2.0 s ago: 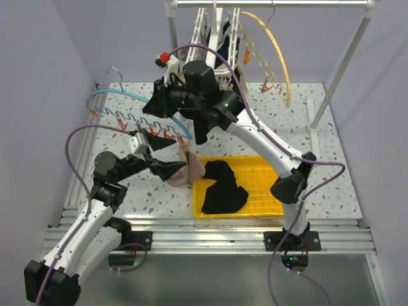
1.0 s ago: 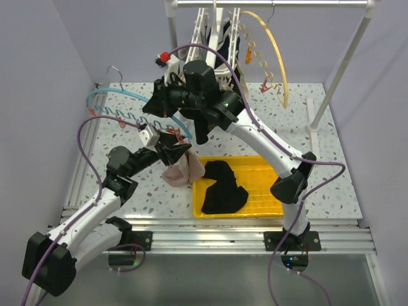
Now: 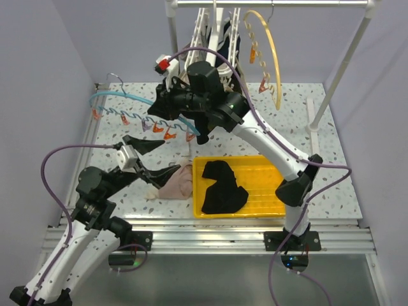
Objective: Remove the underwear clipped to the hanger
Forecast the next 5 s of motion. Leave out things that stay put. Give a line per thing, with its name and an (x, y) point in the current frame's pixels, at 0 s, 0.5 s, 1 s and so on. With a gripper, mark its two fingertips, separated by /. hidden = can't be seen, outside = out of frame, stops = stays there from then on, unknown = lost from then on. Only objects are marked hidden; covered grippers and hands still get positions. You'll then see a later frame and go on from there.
blue curved clip hanger: (143, 113) (186, 116) (239, 97) (293, 74) (342, 104) (316, 82) (313, 56) (312, 53) (308, 57) stops
robot's left gripper: (165, 141)/(180, 164) (146, 145)/(161, 178) (153, 141)/(167, 172) (157, 135)/(174, 159) (156, 131)/(175, 153) (142, 132)/(165, 150) (136, 142)/(160, 155) (140, 145)/(162, 155) (148, 160)/(165, 153) (157, 186)/(172, 171) (169, 185)/(169, 184)
robot's right gripper: (148, 111)/(150, 109) (203, 124)/(204, 121) (262, 105)/(263, 101) (312, 88)/(315, 85) (349, 113)/(353, 113) (318, 82)/(321, 82) (319, 44)/(322, 45) (311, 51)/(314, 51) (309, 52)/(338, 53) (324, 72)/(358, 74) (320, 89)/(353, 92)

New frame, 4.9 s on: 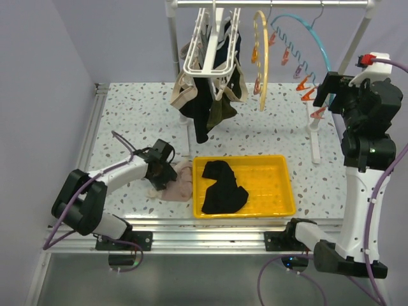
pink underwear: (174, 184) (170, 178) (181, 165) (196, 171) (216, 177) (223, 182) (226, 184) stops
robot's left gripper: (164, 187)/(174, 179) (159, 171)/(159, 171) (174, 162)/(174, 162) (190, 167)/(190, 167) (211, 171)/(211, 171) (221, 170)/(231, 182) (198, 156)/(215, 171) (171, 155)/(192, 165) (161, 158)/(184, 165) (163, 156)/(185, 163) (170, 151)/(191, 161)
robot's right gripper: (321, 86)/(353, 89) (316, 100)/(348, 103) (312, 111)/(343, 113) (306, 120)/(336, 121) (302, 124)/(331, 124) (298, 128)/(326, 125) (287, 140)/(311, 126) (273, 124)/(289, 107) (244, 112)/(254, 95) (231, 117)/(238, 92) (225, 111)/(232, 86)

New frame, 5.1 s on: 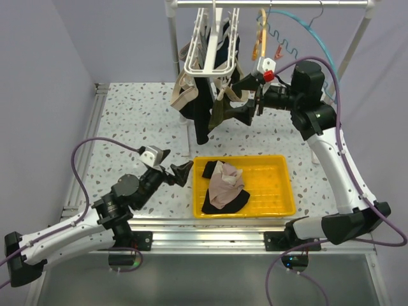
olive underwear with beige waistband: (228, 99) (228, 99) (228, 98) (209, 97) (201, 99) (198, 102) (199, 100) (200, 102) (202, 101) stops
white rectangular clip hanger: (213, 43) (213, 43) (213, 43) (207, 42) stops
black underwear with beige waistband: (195, 102) (195, 102) (195, 102) (181, 98) (175, 97) (174, 97) (174, 97) (177, 98) (177, 100) stops
navy underwear: (226, 46) (226, 46) (226, 46) (232, 56) (236, 59) (239, 59) (238, 57) (237, 57) stops
robot's left gripper: (171, 150)/(192, 161) (198, 112)/(221, 125) (217, 108)/(222, 111) (190, 103)/(190, 103) (188, 107)/(188, 107) (188, 111)/(188, 111) (184, 109)/(184, 109) (186, 106)/(186, 106) (180, 101)/(195, 108) (180, 86)/(198, 98) (184, 79)/(203, 91)
robot's right gripper: (225, 111)/(232, 86) (239, 107)/(249, 85) (239, 110)/(247, 88) (235, 119)/(239, 95) (211, 115)/(210, 90) (190, 98)/(189, 76) (196, 104)/(198, 81) (203, 100)/(205, 89) (199, 99)/(201, 92) stops

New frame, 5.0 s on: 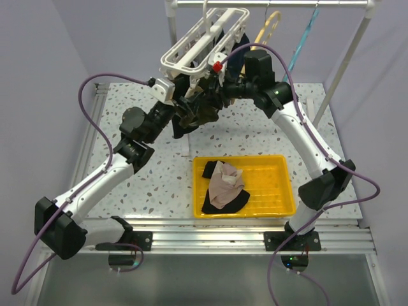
blue curved clip hanger: (298, 52) (300, 52) (300, 52) (302, 52) (307, 51) (317, 52) (321, 52) (321, 54) (315, 55) stops
olive underwear with beige waistband: (203, 103) (203, 103) (204, 103) (221, 97) (220, 94) (222, 95) (227, 96) (233, 95) (232, 96) (226, 98) (222, 99)
yellow curved clip hanger: (254, 55) (257, 56) (257, 56) (261, 56) (262, 58) (267, 58) (269, 58) (268, 59) (269, 57) (265, 57) (264, 57)
black underwear with beige waistband: (180, 101) (182, 101) (181, 101) (181, 102) (183, 102) (188, 102) (190, 101) (193, 99) (190, 99) (185, 99) (180, 99)
navy underwear: (235, 55) (233, 55) (233, 55) (233, 57) (227, 54) (220, 50) (214, 47) (211, 46) (213, 47) (218, 50) (223, 52)
robot's left gripper: (183, 78)/(203, 90) (190, 73)/(205, 83) (199, 74)/(202, 76) (186, 69)/(205, 84) (174, 89)/(193, 105) (195, 108)/(212, 121) (213, 118)/(231, 126) (216, 120)/(235, 124) (217, 120)/(236, 125) (212, 110)/(233, 109) (206, 109)/(206, 109)
robot's right gripper: (200, 101)/(202, 94) (200, 102)/(202, 95) (200, 103)/(202, 96) (200, 107)/(204, 94) (233, 101)/(241, 81) (235, 84)/(244, 72) (234, 83)/(243, 73) (232, 86)/(240, 76) (219, 88)/(225, 74) (213, 91)/(218, 77) (213, 90)/(219, 76)

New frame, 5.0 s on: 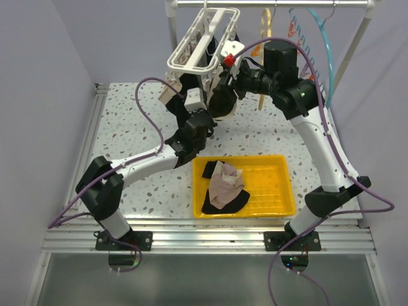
olive underwear with beige waistband: (222, 99) (208, 98) (196, 97) (192, 97) (191, 96) (191, 95) (192, 98) (189, 114) (169, 135) (174, 144) (168, 163)
white rectangular clip hanger: (204, 41) (200, 42) (198, 43) (196, 42) (193, 41) (189, 42) (189, 43) (191, 43) (194, 42) stops
black underwear with beige waistband: (180, 99) (171, 94) (165, 91) (163, 92) (163, 92) (162, 93) (162, 94) (165, 94) (170, 93) (174, 98) (174, 103)
navy underwear: (223, 52) (230, 59) (235, 64) (237, 69) (235, 65) (233, 64) (231, 69) (233, 62) (228, 62) (217, 59) (215, 61)
robot's left gripper: (208, 108)/(208, 108) (180, 106)/(180, 106) (168, 104)/(168, 104) (164, 103)/(164, 103) (161, 102)/(161, 102) (162, 102)/(162, 102) (164, 102)/(164, 102) (164, 103)/(164, 103) (166, 103)/(166, 103) (164, 112)/(164, 112) (146, 133)/(167, 137)
robot's right gripper: (213, 90)/(219, 76) (227, 94)/(235, 76) (209, 85)/(212, 65) (201, 73)/(207, 55) (196, 72)/(203, 56) (193, 59)/(197, 48) (192, 61)/(195, 54) (192, 57)/(193, 56) (191, 73)/(196, 62) (204, 93)/(214, 74) (219, 125)/(228, 103)

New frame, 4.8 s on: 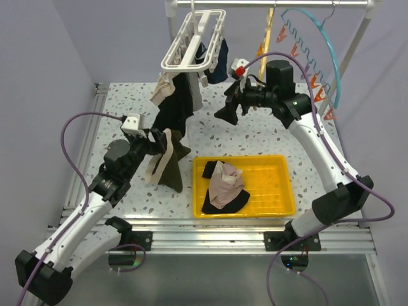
olive underwear with beige waistband: (168, 161) (169, 166) (170, 171) (171, 173) (171, 175) (172, 177) (172, 181) (175, 182) (194, 173) (225, 172) (244, 177)
yellow curved clip hanger: (264, 56) (268, 54) (271, 52) (269, 54) (269, 55) (269, 56) (267, 57) (264, 57) (262, 56) (260, 56) (259, 55)
robot's left gripper: (149, 129)/(168, 132) (143, 148)/(164, 149) (130, 155)/(153, 152) (132, 172)/(155, 167) (133, 183)/(157, 178) (139, 191)/(161, 185) (144, 192)/(164, 185) (138, 179)/(158, 175) (120, 157)/(141, 153) (123, 141)/(146, 139) (129, 133)/(152, 133)
robot's right gripper: (215, 115)/(224, 94) (230, 146)/(234, 122) (208, 186)/(202, 162) (181, 186)/(176, 162) (174, 187)/(173, 165) (175, 194)/(169, 173) (164, 185)/(162, 171) (172, 174)/(172, 174) (199, 151)/(199, 151) (245, 132)/(245, 132) (255, 176)/(255, 176)

